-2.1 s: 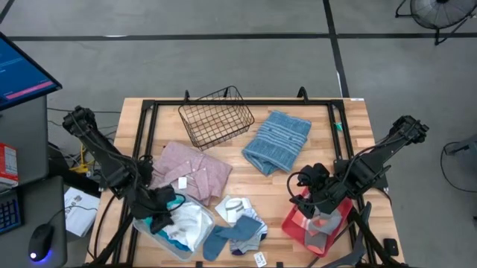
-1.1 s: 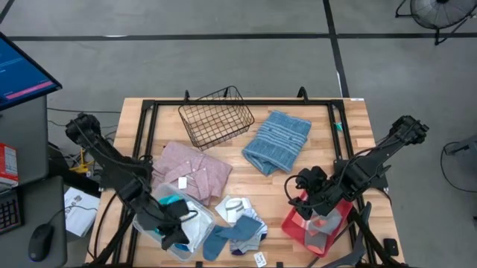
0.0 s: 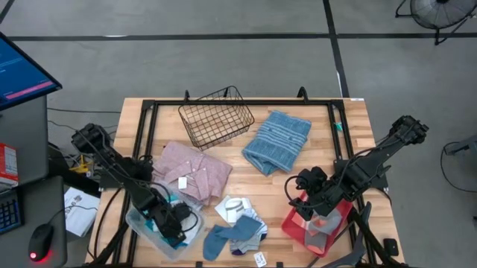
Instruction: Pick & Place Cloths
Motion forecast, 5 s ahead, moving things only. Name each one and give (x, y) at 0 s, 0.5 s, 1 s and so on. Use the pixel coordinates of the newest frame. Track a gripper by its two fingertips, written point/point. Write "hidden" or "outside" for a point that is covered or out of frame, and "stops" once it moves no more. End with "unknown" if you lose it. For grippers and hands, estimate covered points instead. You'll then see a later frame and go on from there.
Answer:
robot's left gripper: (176, 234)/(176, 234) (171, 239)/(172, 241) (177, 220)/(172, 222) (200, 152)/(197, 157) (191, 134)/(194, 138) (170, 134)/(175, 137) (167, 151)/(177, 157) (163, 151)/(177, 157) (166, 156)/(179, 161) (167, 163)/(179, 167) (176, 164)/(176, 164)

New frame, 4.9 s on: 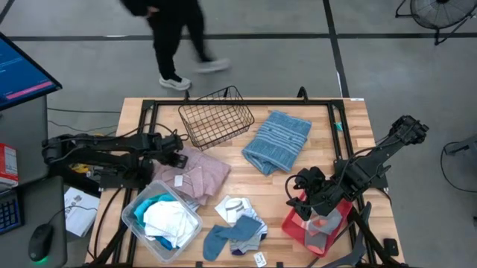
pink folded shirt: (191, 172) (203, 178) (207, 170) (223, 149) (222, 114) (217, 107) (219, 114) (218, 117) (215, 121) stops
robot's left gripper: (174, 164)/(176, 165) (186, 165)/(186, 165) (196, 161)/(196, 161) (209, 140)/(209, 140) (204, 100)/(204, 100) (214, 100)/(214, 100) (218, 106)/(220, 105) (204, 101)/(210, 103) (213, 113)/(213, 113) (219, 124)/(219, 124) (217, 127)/(217, 127)

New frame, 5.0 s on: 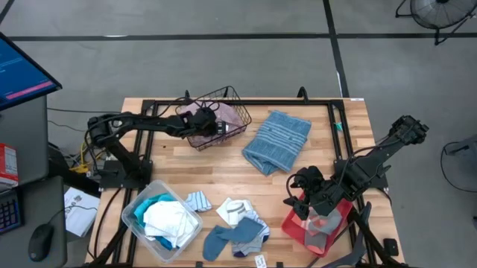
robot's left gripper: (217, 127)/(217, 127) (221, 126)/(223, 126) (214, 103)/(214, 103) (216, 113)/(216, 113) (218, 126)/(218, 126) (222, 118)/(224, 118) (205, 107)/(206, 111) (187, 111)/(183, 116) (188, 116)/(184, 121) stops
robot's right gripper: (283, 201)/(290, 187) (283, 201)/(290, 187) (282, 199)/(290, 185) (282, 199)/(289, 185) (282, 199)/(289, 185) (281, 200)/(288, 186) (273, 174)/(285, 166) (297, 132)/(313, 133) (291, 143)/(304, 150) (288, 148)/(299, 157) (284, 150)/(289, 153)

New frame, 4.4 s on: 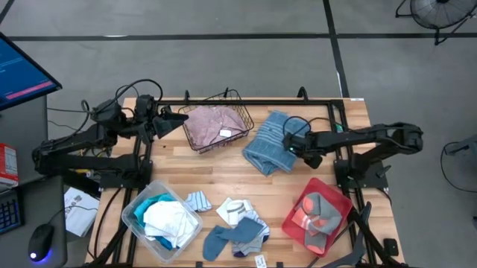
blue striped towel: (277, 142) (278, 143) (279, 143) (281, 145) (282, 149) (279, 152) (277, 156) (275, 159) (272, 161) (269, 161) (266, 160)
robot's left gripper: (188, 117)/(183, 122) (188, 117)/(184, 122) (188, 118)/(184, 123) (188, 118)/(184, 123) (192, 119)/(189, 124) (199, 125)/(196, 130) (199, 124)/(196, 129) (199, 124)/(196, 129) (199, 124)/(196, 129) (199, 125)/(195, 130) (200, 132)/(196, 138)
robot's right gripper: (289, 146)/(300, 156) (283, 149)/(290, 154) (288, 149)/(288, 149) (294, 138)/(294, 138) (293, 151)/(297, 151) (287, 152)/(303, 150) (300, 133)/(317, 132) (296, 151)/(312, 149) (283, 153)/(296, 152) (276, 150)/(289, 147) (283, 153)/(296, 150)

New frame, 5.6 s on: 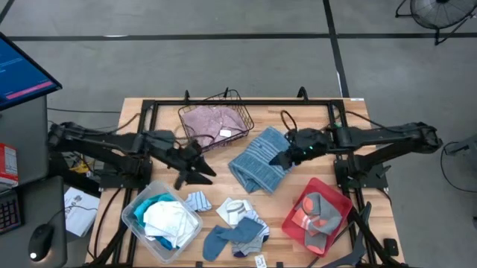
robot's left gripper: (215, 176)/(212, 183) (227, 170)/(231, 176) (231, 171)/(237, 174) (231, 170)/(237, 172) (238, 175)/(243, 178) (223, 159)/(223, 164) (198, 151)/(192, 157) (195, 155)/(189, 161) (193, 161)/(186, 167) stops
robot's right gripper: (269, 163)/(277, 159) (271, 178)/(279, 174) (273, 187)/(280, 181) (275, 193)/(281, 186) (276, 195)/(282, 187) (273, 184)/(279, 176) (254, 151)/(265, 144) (277, 171)/(292, 167) (275, 171)/(289, 175) (270, 172)/(282, 179) (271, 162)/(272, 163)

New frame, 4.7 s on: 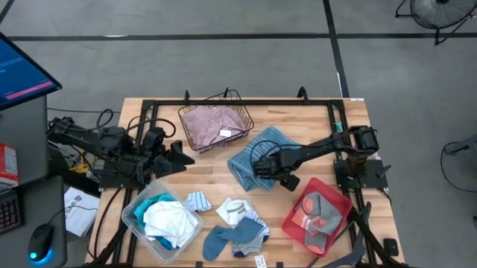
blue striped towel: (264, 159) (263, 148) (267, 149) (253, 140) (235, 126) (217, 113) (216, 109) (214, 117) (217, 121) stops
robot's left gripper: (193, 162)/(185, 168) (193, 162)/(185, 168) (193, 162)/(185, 168) (193, 162)/(185, 168) (183, 158)/(173, 163) (177, 155)/(167, 160) (178, 155)/(168, 160) (178, 156)/(167, 162) (192, 157)/(187, 164) (220, 137)/(222, 144) (229, 123)/(229, 123)
robot's right gripper: (270, 168)/(279, 175) (269, 160)/(270, 160) (272, 149)/(272, 150) (249, 125)/(250, 125) (212, 103)/(213, 103) (213, 103)/(214, 103) (214, 103)/(215, 103) (204, 120)/(209, 118) (214, 131)/(225, 123) (237, 129)/(248, 118) (251, 136)/(263, 123)

